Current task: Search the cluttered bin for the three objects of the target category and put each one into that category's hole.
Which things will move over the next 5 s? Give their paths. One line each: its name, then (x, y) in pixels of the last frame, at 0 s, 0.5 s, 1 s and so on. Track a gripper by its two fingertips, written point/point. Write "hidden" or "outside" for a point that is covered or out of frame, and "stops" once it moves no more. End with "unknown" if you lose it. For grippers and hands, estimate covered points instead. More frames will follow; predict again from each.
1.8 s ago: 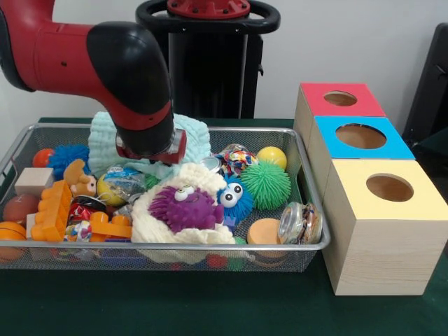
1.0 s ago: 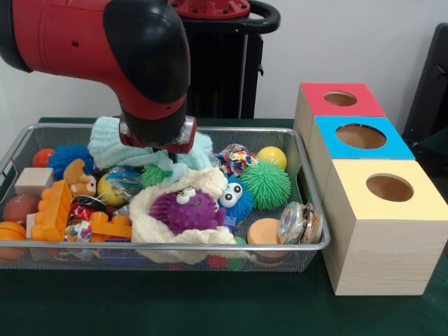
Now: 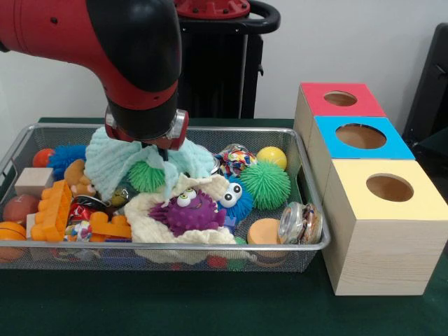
mint green cloth: (147, 158) (167, 154) (206, 148) (238, 153) (233, 166) (220, 175) (219, 175) (212, 175) stops
green spiky ball: (147, 175) (176, 164) (219, 153) (250, 161) (225, 177) hidden hidden hidden hidden hidden hidden
gripper: (152, 160)/(152, 159) (155, 156)/(155, 156) (204, 137)/(204, 137) (262, 134)/(261, 134) (245, 159)/(244, 158) (207, 171)/(188, 162) (202, 171)/(181, 161) (195, 167)/(174, 157) (157, 116)/(137, 105) (134, 92)/(115, 81) (133, 140)/(114, 128)

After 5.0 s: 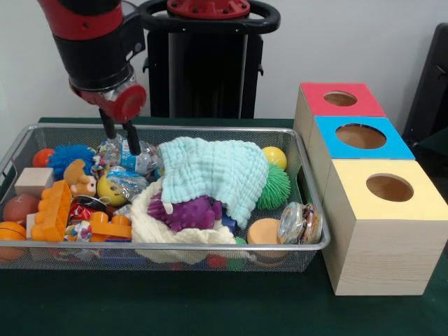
crushed clear plastic bottle: (128, 184) (128, 184) (131, 182) (140, 173) (131, 173) (131, 177) (131, 178) (131, 178) (132, 178) (135, 178) (135, 180)
clear plastic bottle with blue label: (132, 154) (132, 155) (135, 155) (141, 152) (153, 139) (154, 135) (152, 134) (152, 134) (153, 134) stops
yellow smiley ball: (113, 189) (113, 189) (115, 188) (121, 184) (114, 190) (113, 191) (113, 191) (113, 191) (115, 192) (117, 191) (120, 190)
gripper: (130, 146)/(112, 135) (128, 163)/(111, 151) (129, 175)/(113, 164) (145, 177)/(128, 167) (151, 189)/(133, 181) (138, 187)/(128, 183) (130, 184)/(130, 184) (131, 184)/(131, 184) (145, 191)/(129, 185) (149, 192)/(130, 184) (152, 188)/(133, 180)

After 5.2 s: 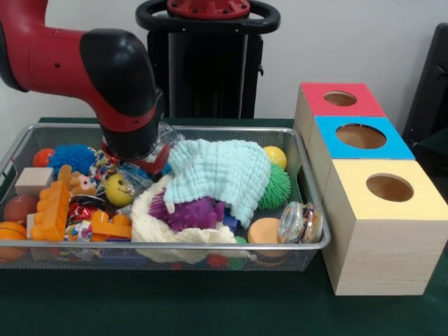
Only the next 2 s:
crushed clear plastic bottle: (135, 181) (140, 184) (139, 187) stops
yellow smiley ball: (121, 190) (125, 195) (129, 192) stops
gripper: (153, 185)/(133, 177) (162, 189)/(140, 185) (168, 192)/(147, 188) stops

